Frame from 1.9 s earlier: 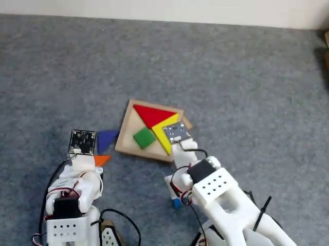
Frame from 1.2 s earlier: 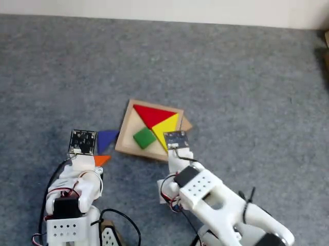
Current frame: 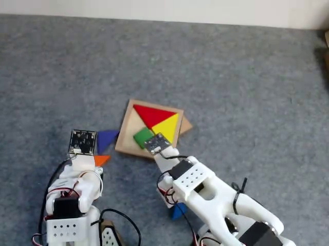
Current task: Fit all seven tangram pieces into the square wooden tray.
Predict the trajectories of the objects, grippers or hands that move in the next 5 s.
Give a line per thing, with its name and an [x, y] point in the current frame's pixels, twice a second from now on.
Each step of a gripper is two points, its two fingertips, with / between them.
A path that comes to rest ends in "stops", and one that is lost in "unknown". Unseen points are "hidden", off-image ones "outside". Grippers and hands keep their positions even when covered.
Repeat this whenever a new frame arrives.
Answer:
light blue triangle: [178, 210] [177, 209] [177, 209] [173, 200] [169, 191] [170, 205] [171, 217] [171, 217] [171, 217] hidden hidden
right gripper: [175, 206]/[189, 198] [179, 201]/[190, 191] [188, 210]/[195, 198] [188, 203]/[194, 191] [188, 196]/[193, 184] [188, 185]/[194, 174] [188, 193]/[195, 183] [187, 213]/[196, 203] [183, 225]/[191, 213] [181, 230]/[187, 217] [177, 226]/[185, 214]

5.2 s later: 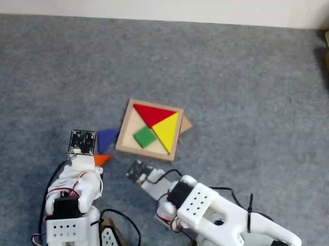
light blue triangle: hidden [171, 217] hidden hidden [171, 217] hidden hidden [158, 195] hidden hidden hidden
right gripper: [175, 224]/[184, 213] [171, 213]/[181, 202] [173, 224]/[181, 212] [174, 226]/[182, 214] [170, 204]/[182, 194] [166, 212]/[179, 202] [163, 219]/[175, 210] [168, 195]/[183, 186] [161, 193]/[178, 186] [151, 198]/[170, 193] [148, 200]/[165, 196]

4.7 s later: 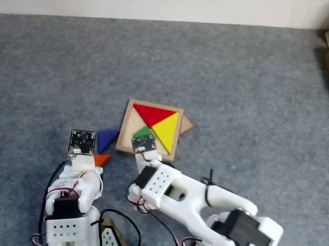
light blue triangle: hidden hidden hidden [159, 192] [161, 170] [164, 149] hidden hidden hidden [162, 137] [155, 149]
right gripper: [147, 200]/[167, 196] [149, 200]/[165, 196] [151, 200]/[163, 196] [153, 195]/[165, 190] [160, 176]/[167, 168] [167, 156]/[170, 146] [164, 150]/[166, 139] [159, 142]/[162, 132] [159, 142]/[163, 132] [159, 141]/[164, 132] [152, 152]/[158, 143]

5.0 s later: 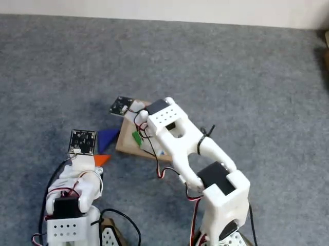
tan triangle: hidden hidden hidden hidden hidden hidden hidden [185, 126] [185, 126] [186, 129] [188, 132]
right gripper: [152, 152]/[158, 143] [150, 143]/[158, 132] [149, 148]/[158, 137] [156, 139]/[164, 129] [151, 144]/[160, 135] [159, 147]/[168, 137] [165, 129]/[177, 124] [178, 127]/[192, 125] [178, 119]/[195, 117] [180, 125]/[198, 122] [182, 130]/[200, 128]

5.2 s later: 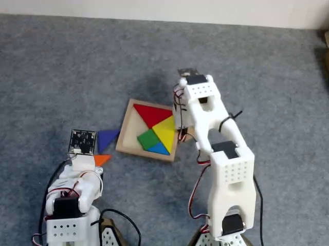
tan triangle: [189, 133] [190, 134] [191, 135] [192, 137] [193, 137] [193, 137] [193, 136] [195, 136] [188, 132] [153, 130] [142, 128]
right gripper: [183, 133]/[202, 130] [185, 135]/[204, 131] [186, 137]/[207, 132] [188, 139]/[210, 134] [187, 139]/[207, 134] [187, 138]/[204, 133] [186, 138]/[202, 133] [188, 137]/[200, 133] [181, 132]/[193, 129] [146, 128]/[159, 128] [134, 127]/[147, 128]

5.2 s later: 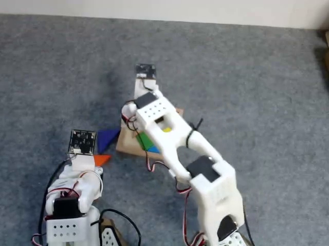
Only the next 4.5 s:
light blue triangle: [158, 149] [158, 149] [158, 149] [171, 151] stops
tan triangle: [140, 129] [141, 128] [141, 128] hidden [152, 130] stops
green square: [148, 140] [148, 140] [147, 140] [159, 142] stops
square wooden tray: [150, 130] [150, 130] [150, 130] [158, 133] stops
large red triangle: hidden hidden [154, 115] hidden [161, 117] stops
large yellow triangle: [167, 131] [167, 131] [167, 131] [176, 132] stops
left gripper: [76, 167]/[81, 167] [76, 167]/[81, 167] [76, 167]/[81, 167] [76, 167]/[81, 167] [76, 167]/[81, 167] [76, 167]/[81, 167] [77, 165]/[82, 166] [65, 149]/[72, 151] [67, 149]/[73, 151] [73, 153]/[81, 156]
right gripper: [133, 128]/[146, 129] [131, 123]/[148, 122] [131, 133]/[149, 128] [148, 137]/[166, 132] [160, 136]/[176, 128] [201, 153]/[214, 149] [210, 161]/[219, 160] [207, 167]/[213, 167] stops

